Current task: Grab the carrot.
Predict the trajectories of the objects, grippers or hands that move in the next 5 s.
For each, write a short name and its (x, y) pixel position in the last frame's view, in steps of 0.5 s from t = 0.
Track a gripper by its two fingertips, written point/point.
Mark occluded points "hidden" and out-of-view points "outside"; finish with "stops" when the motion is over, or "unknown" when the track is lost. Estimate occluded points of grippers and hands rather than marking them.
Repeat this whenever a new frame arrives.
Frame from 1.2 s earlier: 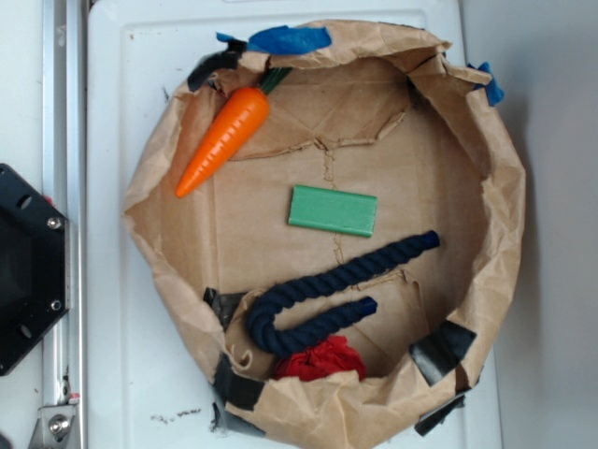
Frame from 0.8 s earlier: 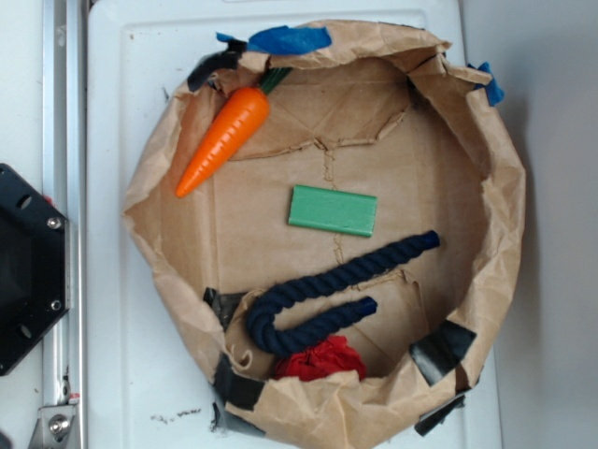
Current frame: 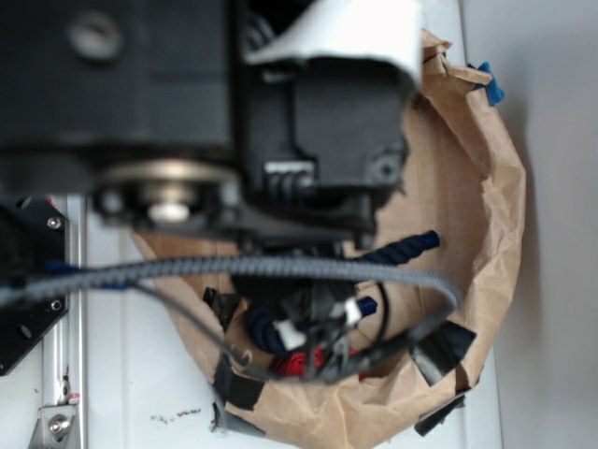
orange toy carrot: hidden hidden (230, 132) (230, 132) (230, 132) (231, 131) (235, 128) (239, 128) (241, 130) (245, 132) (255, 130)
robot's right gripper: (261, 172)/(314, 290) (266, 167)/(329, 275) (270, 178)/(320, 270) (256, 179)/(298, 258) (241, 156)/(281, 234) (233, 118)/(273, 200) (223, 97)/(263, 178) (204, 116)/(246, 192) (211, 118)/(251, 191) (219, 110)/(260, 181) (231, 113)/(270, 178)

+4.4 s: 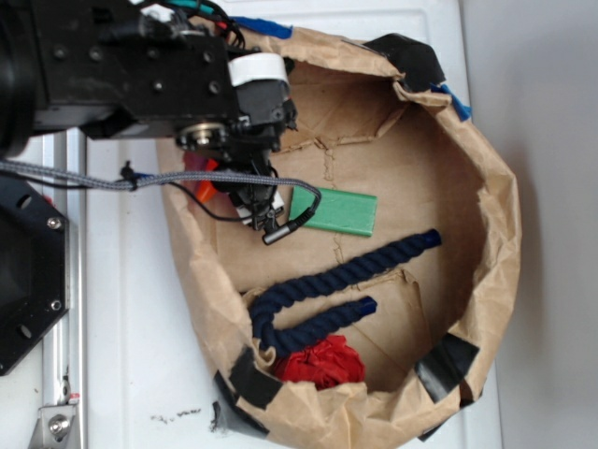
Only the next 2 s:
orange toy carrot: (243, 132) (253, 130) (262, 129) (277, 124) (330, 121)
robot's right gripper: (217, 112)/(258, 183) (230, 112)/(270, 179) (234, 118)/(263, 164) (234, 117)/(261, 162) (289, 103)/(310, 160)

